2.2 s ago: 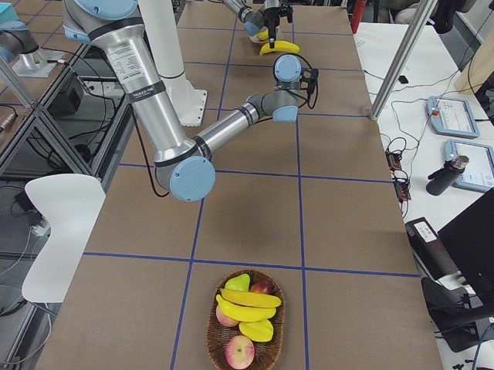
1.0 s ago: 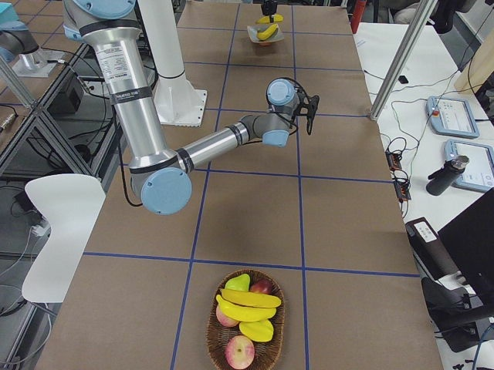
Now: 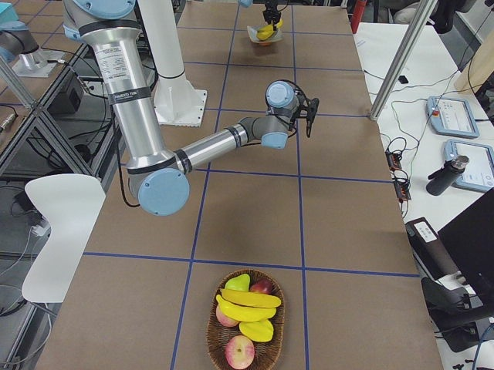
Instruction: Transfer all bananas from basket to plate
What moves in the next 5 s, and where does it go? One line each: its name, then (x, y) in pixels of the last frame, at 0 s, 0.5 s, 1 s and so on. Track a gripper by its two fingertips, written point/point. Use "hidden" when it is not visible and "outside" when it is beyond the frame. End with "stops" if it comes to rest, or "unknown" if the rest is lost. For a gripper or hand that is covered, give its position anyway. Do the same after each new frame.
robot's left gripper: (270, 29)/(274, 30) (270, 32)/(274, 33) (268, 31)/(272, 33) (266, 27)/(274, 31) (272, 22)/(277, 25) (276, 17)/(278, 21) stops
robot's right gripper: (299, 103)/(293, 124) (299, 103)/(293, 124) (299, 103)/(293, 124) (299, 102)/(293, 123) (298, 114)/(293, 136) (294, 157)/(292, 180) (289, 206)/(288, 231) (283, 246)/(284, 273) (274, 268)/(276, 297) (269, 276)/(272, 304) (266, 278)/(269, 306)

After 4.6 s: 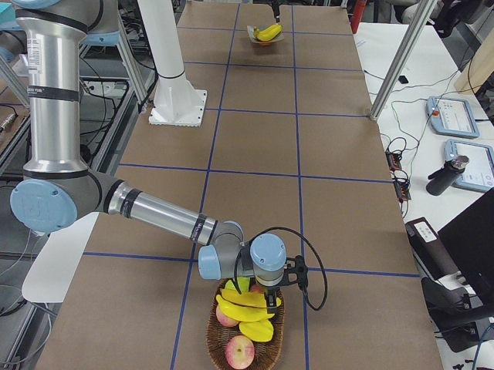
yellow banana: (250, 298) (250, 298) (250, 298) (250, 298) (251, 291) (254, 281) (275, 245) (296, 203) (307, 159) (301, 125) (292, 108)
robot's left gripper: (276, 18)/(278, 22) (277, 18)/(279, 22) (279, 19)/(282, 23) (279, 19)/(282, 23) (279, 19)/(282, 23) (279, 19)/(282, 23) (284, 20)/(287, 23) (294, 23)/(297, 25) (298, 32)/(300, 33) (294, 45)/(294, 45) (283, 59)/(280, 56)
robot's right gripper: (268, 277)/(271, 305) (265, 279)/(268, 307) (262, 285)/(266, 312) (263, 292)/(265, 308) (264, 292)/(266, 305) (267, 276)/(269, 290) (281, 249)/(283, 263) (310, 201)/(310, 213) (320, 150)/(319, 160) (309, 116)/(308, 125) (296, 102)/(296, 110)

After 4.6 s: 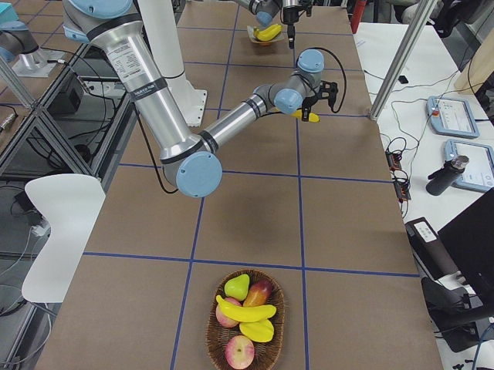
yellow banana: (299, 115) (288, 105) (278, 95) (273, 89) (274, 87) (275, 85) (274, 85) (273, 85) (274, 78) (277, 60) (278, 46)
robot's left gripper: (292, 49)/(290, 48) (281, 62)/(277, 58) (275, 69)/(271, 64) (268, 74)/(262, 70) (264, 79)/(258, 74) (260, 82)/(255, 78) (259, 84)/(255, 80) (258, 84)/(255, 81) (258, 83)/(255, 80) (266, 68)/(265, 66) (274, 47)/(274, 47)
robot's right gripper: (305, 111)/(304, 119) (292, 99)/(292, 107) (281, 90)/(282, 98) (280, 87)/(281, 95) (281, 84)/(281, 92) (281, 81)/(281, 90) (281, 80)/(281, 88) (280, 78)/(281, 87) (281, 71)/(282, 89) (290, 78)/(290, 98) (298, 92)/(297, 111)

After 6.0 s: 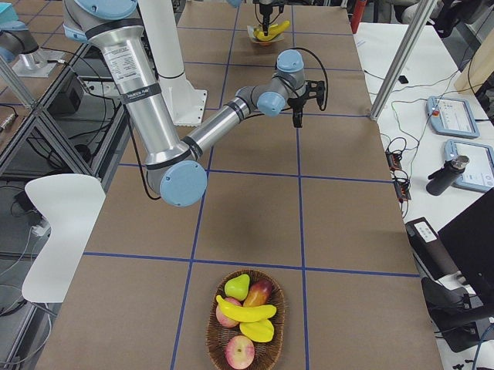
robot's left gripper: (267, 31)/(266, 35) (265, 32)/(264, 37) (264, 33)/(263, 37) (263, 34)/(263, 38) (264, 31)/(263, 40) (269, 29)/(267, 38) (278, 29)/(277, 37) stops
robot's right gripper: (301, 108)/(300, 126) (301, 109)/(299, 128) (301, 110)/(299, 129) (301, 111)/(300, 129) (302, 111)/(300, 129) (303, 118)/(302, 137) (302, 164)/(301, 184) (293, 225)/(292, 250) (271, 274)/(267, 304) (255, 283)/(248, 313) (247, 290)/(239, 320)

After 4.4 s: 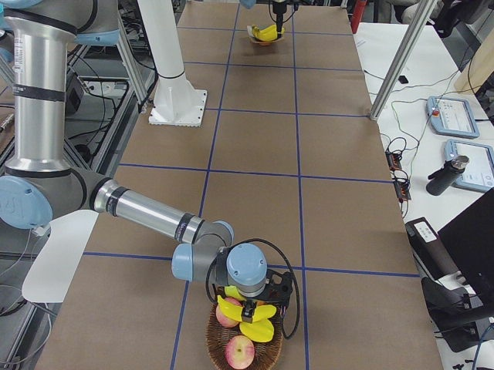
curved bright yellow banana: (245, 311) (244, 312) (244, 313) (243, 314) (257, 306) (272, 294) (298, 229) (324, 164) (314, 122) (300, 81) (293, 70)
robot's left gripper: (280, 30)/(279, 37) (280, 30)/(279, 37) (280, 30)/(279, 37) (280, 29)/(279, 37) (281, 29)/(280, 37) (281, 30)/(280, 37) (288, 32)/(288, 39) (295, 37)/(297, 42) (300, 43)/(305, 46) (299, 51)/(306, 50) (294, 54)/(300, 51)
robot's right gripper: (257, 281)/(251, 312) (249, 288)/(241, 319) (244, 294)/(236, 323) (241, 298)/(234, 324) (241, 305)/(237, 318) (263, 290)/(260, 304) (287, 233)/(284, 246) (314, 158)/(311, 169) (311, 104)/(307, 113) (290, 76)/(287, 85) (281, 61)/(278, 69)

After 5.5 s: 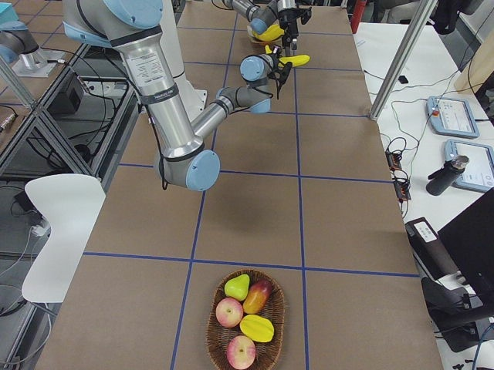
curved bright yellow banana: (287, 59) (287, 57) (287, 56) (286, 56) (285, 56) (284, 56) (283, 55) (284, 52) (285, 49) (284, 40) (281, 28)
robot's left gripper: (289, 57)/(294, 50) (286, 59)/(291, 51) (284, 60)/(289, 52) (285, 61)/(289, 53) (286, 62)/(291, 55) (286, 63)/(289, 59) (285, 64)/(287, 60) (286, 62)/(288, 59) (290, 53)/(292, 52) (286, 44)/(287, 45) (285, 29)/(286, 29)
robot's right gripper: (280, 56)/(277, 65) (281, 54)/(277, 62) (281, 51)/(277, 59) (280, 52)/(276, 60) (278, 52)/(274, 60) (277, 51)/(273, 59) (279, 46)/(271, 64) (280, 68)/(274, 88) (290, 104)/(287, 125) (302, 133)/(302, 155) (305, 164)/(308, 186)

